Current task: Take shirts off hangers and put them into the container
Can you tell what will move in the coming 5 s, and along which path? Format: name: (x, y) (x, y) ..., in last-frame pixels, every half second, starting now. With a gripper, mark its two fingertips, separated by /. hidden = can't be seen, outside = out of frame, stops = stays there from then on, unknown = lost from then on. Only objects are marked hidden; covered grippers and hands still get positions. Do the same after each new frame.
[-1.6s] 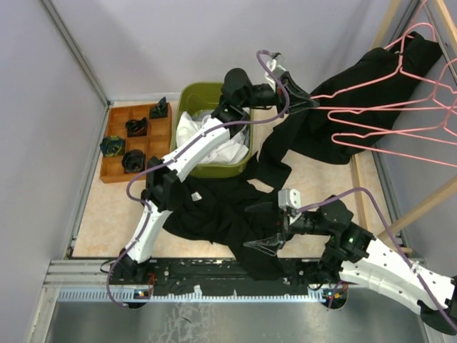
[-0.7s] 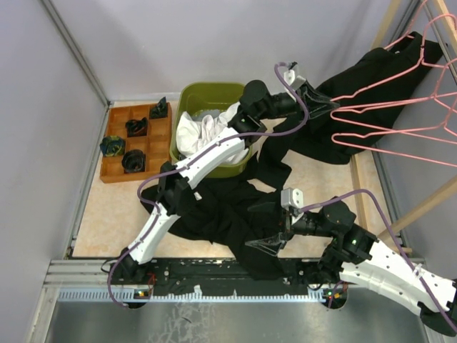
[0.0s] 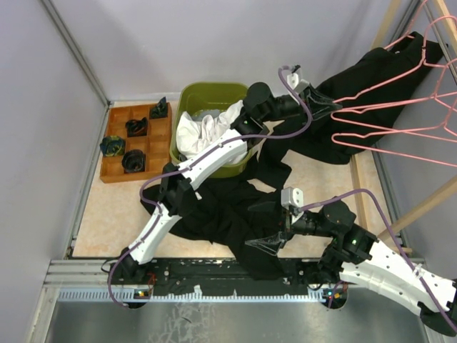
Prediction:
pink wire hanger: (412, 81) (412, 80) (412, 79) (411, 79) (411, 79) (411, 80) (409, 88) (406, 88) stops
robot's left gripper: (341, 105)/(341, 105) (342, 104)/(342, 104) (340, 102)/(340, 102) (337, 100)/(337, 100) (337, 100)/(337, 100) (337, 100)/(337, 100) (336, 95)/(338, 104) (311, 89)/(319, 109) (311, 85)/(319, 102) (268, 113)/(284, 130) (204, 152)/(225, 160)
robot's right gripper: (245, 240)/(247, 208) (245, 240)/(247, 208) (244, 239)/(248, 207) (243, 238)/(247, 207) (243, 238)/(246, 207) (243, 238)/(246, 207) (243, 238)/(246, 207) (243, 238)/(247, 207) (243, 237)/(247, 206) (239, 236)/(244, 207) (230, 238)/(237, 212)

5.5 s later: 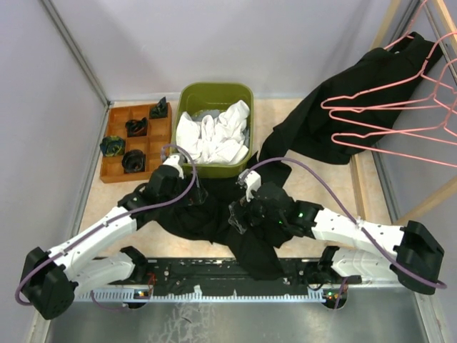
black shirt with white tag: (224, 217) (224, 217) (228, 218) (231, 219) (232, 217) (233, 216) (233, 212) (220, 177) (208, 144) (211, 165) (212, 163)
robot's left gripper: (184, 194)/(206, 192) (177, 213)/(198, 206) (201, 218)/(215, 215) (164, 207)/(183, 199) (139, 199)/(160, 187) (131, 200)/(152, 189) (131, 200)/(153, 190) stops
robot's right gripper: (229, 220)/(247, 203) (225, 219)/(246, 207) (212, 208)/(233, 199) (202, 206)/(223, 196) (193, 221)/(212, 207) (199, 214)/(201, 212) (204, 190)/(205, 189) (207, 131)/(208, 130) (203, 55)/(204, 55) (219, 127)/(221, 126) (209, 113)/(229, 105)

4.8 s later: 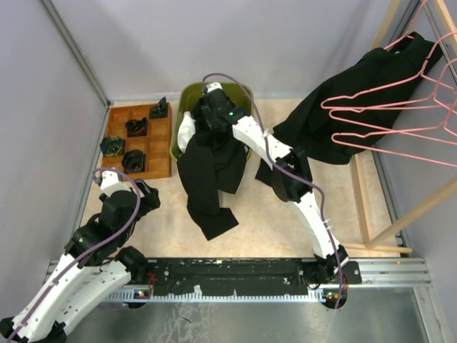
black shirt with white tag: (211, 164) (212, 163) (212, 163) (212, 163) (212, 161) (212, 155) (212, 148) (213, 145) (213, 145) (213, 145) (209, 141)
robot's right gripper: (214, 126)/(227, 120) (208, 114)/(234, 101) (212, 206)/(229, 187) (215, 229)/(232, 210) (209, 222)/(214, 218) (212, 190)/(212, 190) (218, 113)/(220, 113) (217, 141)/(226, 136) (212, 139)/(235, 127) (218, 161)/(231, 153) (216, 134)/(217, 133)

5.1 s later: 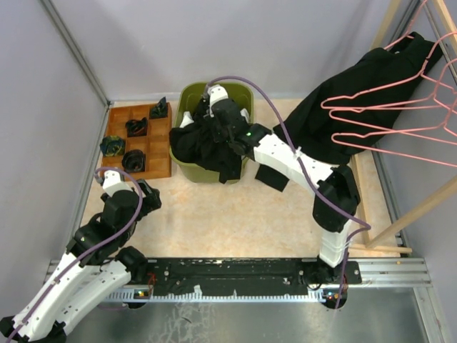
robot's right gripper: (215, 128)/(215, 128) (216, 147)/(219, 145) (213, 131)/(231, 121) (223, 164)/(241, 154) (225, 163)/(227, 162) (219, 147)/(220, 146) (217, 159)/(227, 153) (220, 114)/(246, 103) (281, 45)/(311, 51) (329, 44)/(351, 64) (338, 49)/(358, 71)

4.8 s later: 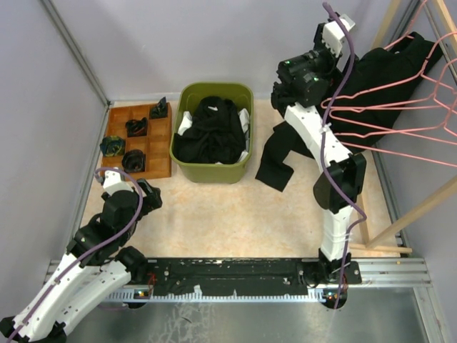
black shirt with blue label: (350, 109) (350, 109) (350, 109) (350, 109) (350, 109) (350, 108) (349, 105) (345, 103) (333, 103) (305, 137) (290, 172)
pink wire hanger: (398, 44) (398, 44) (398, 44) (398, 44) (398, 44) (397, 43) (395, 37) (386, 29) hidden (293, 68) (268, 131)
robot's right gripper: (340, 52)/(360, 73) (258, 48)/(289, 54) (217, 45)/(253, 37) (307, 43)/(338, 55) (343, 54)/(368, 70) (345, 58)/(361, 68) (347, 57)/(356, 62) (342, 44)/(353, 48) (324, 45)/(336, 47) (280, 95)/(290, 91) (268, 161)/(274, 157)

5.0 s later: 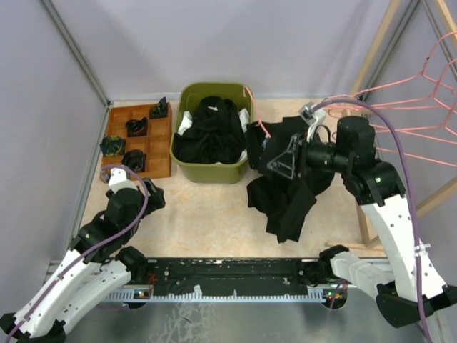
black shirt with blue label: (289, 175) (271, 207) (256, 213) (255, 221) (253, 221) (247, 220) (219, 212) (201, 211) (197, 213) stops
pink wire hanger: (266, 136) (243, 171) (227, 173) (210, 187) (204, 186) (194, 186) (160, 178) (150, 179) (156, 184) (161, 186) (166, 188)
robot's left gripper: (139, 197)/(161, 190) (140, 192)/(161, 185) (131, 188)/(149, 183) (173, 178)/(186, 185) (190, 177)/(199, 185) (197, 175)/(197, 175) (168, 160)/(168, 160) (150, 163)/(150, 163) (160, 169)/(160, 169) (165, 172)/(165, 172) (170, 173)/(170, 173)
robot's right gripper: (268, 165)/(274, 160) (278, 214)/(277, 203) (259, 198)/(258, 193) (228, 205)/(231, 200) (225, 204)/(227, 200) (226, 207)/(226, 203) (214, 205)/(220, 187) (213, 188)/(231, 165) (218, 192)/(233, 175) (225, 190)/(239, 173) (229, 191)/(238, 176)

